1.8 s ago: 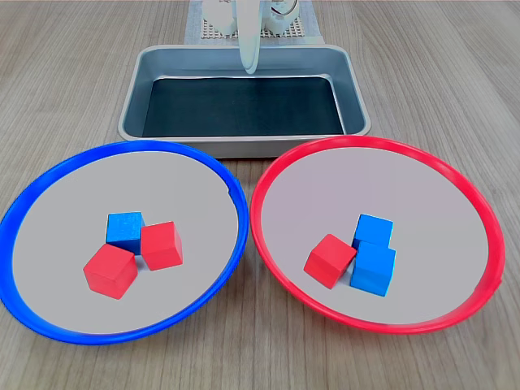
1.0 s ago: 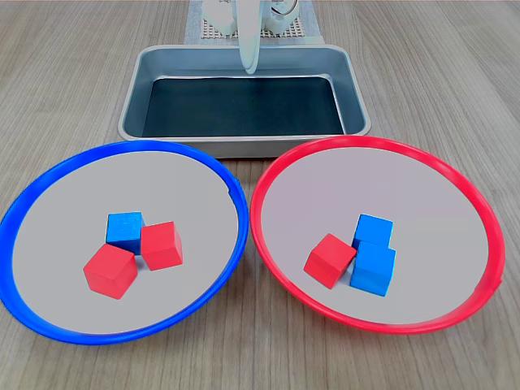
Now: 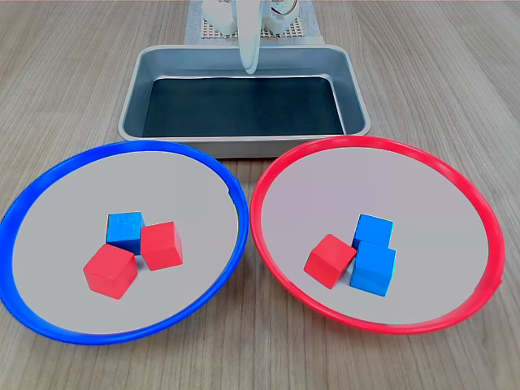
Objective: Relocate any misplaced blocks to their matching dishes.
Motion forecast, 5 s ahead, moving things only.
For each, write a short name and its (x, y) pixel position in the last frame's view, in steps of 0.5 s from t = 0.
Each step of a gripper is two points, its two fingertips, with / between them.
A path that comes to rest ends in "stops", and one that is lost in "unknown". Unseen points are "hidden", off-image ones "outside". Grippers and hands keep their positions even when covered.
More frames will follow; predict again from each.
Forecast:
blue cube: (372, 234) (372, 234) (372, 234) (372, 234) (372, 234) (372, 234) (372, 234) (372, 234) (365, 228) (325, 174) (250, 125)
gripper: (247, 84)/(247, 84) (249, 84)/(249, 84) (250, 55)/(250, 55) (251, 39)/(251, 39) (296, 104)/(305, 104) (342, 179)/(376, 180) (342, 221)/(386, 223) (344, 242)/(386, 245) (341, 244)/(344, 244) (355, 171)/(356, 171) (181, 149)/(183, 149)

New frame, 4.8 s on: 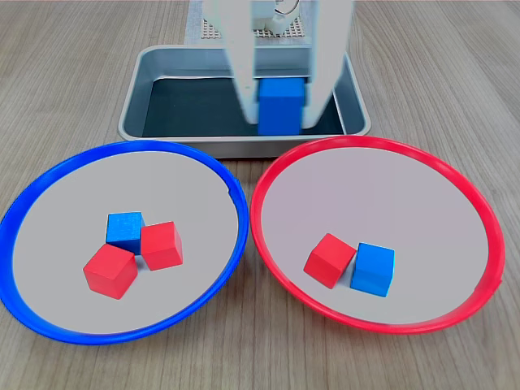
blue cube: (281, 106) (203, 152) (155, 187) (149, 206) (145, 221) stops
red cube: (110, 271) (110, 271) (109, 273) (107, 277) (105, 280) (105, 280) (105, 280) (105, 280) (105, 280) (102, 280) (97, 278)
blue cube: (125, 233) (125, 233) (124, 236) (120, 242) (118, 247) stops
gripper: (260, 122)/(261, 122) (142, 193)/(143, 193) (153, 169)/(154, 169) (144, 176)/(145, 176) (142, 182)/(162, 184) (100, 197)/(120, 202) (76, 240)/(102, 253) (89, 268)/(117, 282) (95, 285)/(120, 297) (90, 290)/(111, 299) (95, 289)/(98, 291)

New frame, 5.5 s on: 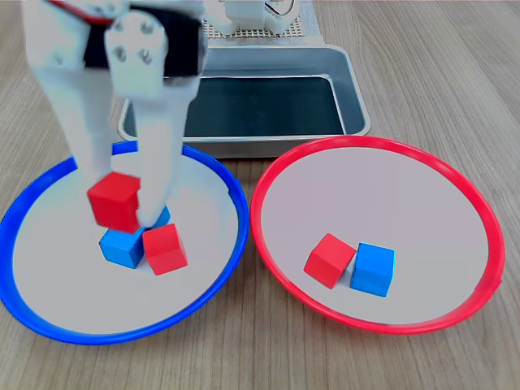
red cube: (118, 202) (318, 162) (350, 188) (341, 215) (335, 219) stops
gripper: (113, 221)/(114, 221) (313, 153)/(315, 153) (335, 206)/(337, 206) (325, 220)/(338, 223) (319, 204)/(356, 211) (341, 161)/(359, 174) (332, 185)/(328, 207) (366, 203)/(359, 227) (368, 238)/(361, 266) (371, 247)/(365, 274) (375, 256)/(365, 285)

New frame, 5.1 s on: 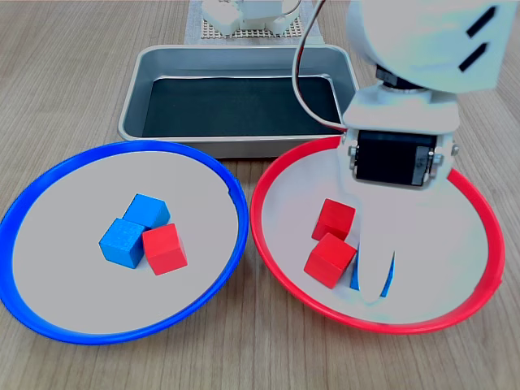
blue cube: (373, 269) (373, 269) (373, 269) (381, 253) (389, 236) (275, 208) (110, 192) (57, 205) (66, 227) (75, 249) (82, 258)
gripper: (379, 258)/(368, 287) (388, 268)/(376, 293) (386, 269)/(375, 290) (376, 267)/(370, 276) (380, 256)/(379, 257) (321, 221)/(321, 221) (111, 199)/(111, 200) (53, 238)/(53, 239) (49, 280)/(49, 280) (72, 276)/(72, 277) (83, 265)/(85, 266)

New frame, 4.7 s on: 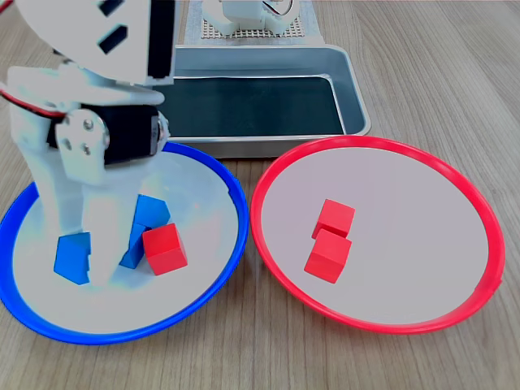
blue cube: (146, 214) (148, 214) (149, 213) (150, 212) (150, 212) (151, 209) (151, 205) (152, 202) (153, 202) (154, 202) (149, 209)
blue cube: (79, 258) (84, 258) (89, 259) (93, 259) (93, 259) (93, 259) (91, 257) stops
red cube: (165, 249) (165, 249) (166, 249) (166, 249) (166, 249) (168, 244) (165, 240) (163, 241) (163, 241) (162, 241) (147, 245)
blue cube: (123, 243) (124, 242) (125, 240) (126, 240) (126, 240) (126, 240) (121, 233) (115, 222) (111, 219) (107, 219) (105, 216)
gripper: (81, 272)/(82, 273) (84, 265)/(94, 271) (53, 256)/(79, 271) (107, 254)/(145, 260) (120, 268)/(159, 269) (162, 262)/(198, 262) (142, 258)/(180, 258) (135, 255)/(171, 256) (140, 258)/(175, 259) (144, 257)/(173, 258) (143, 252)/(144, 253)

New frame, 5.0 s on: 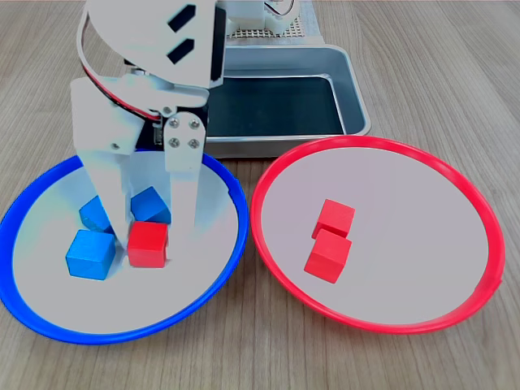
red cube: (333, 221) (333, 221) (330, 221) (328, 220) (323, 221) stops
red cube: (147, 245) (167, 163) (248, 191) (330, 219) (378, 240) (376, 246) stops
gripper: (143, 252)/(144, 253) (172, 172)/(173, 173) (364, 197)/(365, 197) (380, 228)/(381, 229) (359, 242)/(368, 244) (351, 207)/(381, 212) (264, 87)/(276, 87) (243, 53)/(243, 53) (241, 35)/(241, 35) (243, 69)/(243, 69) (241, 85)/(241, 85)

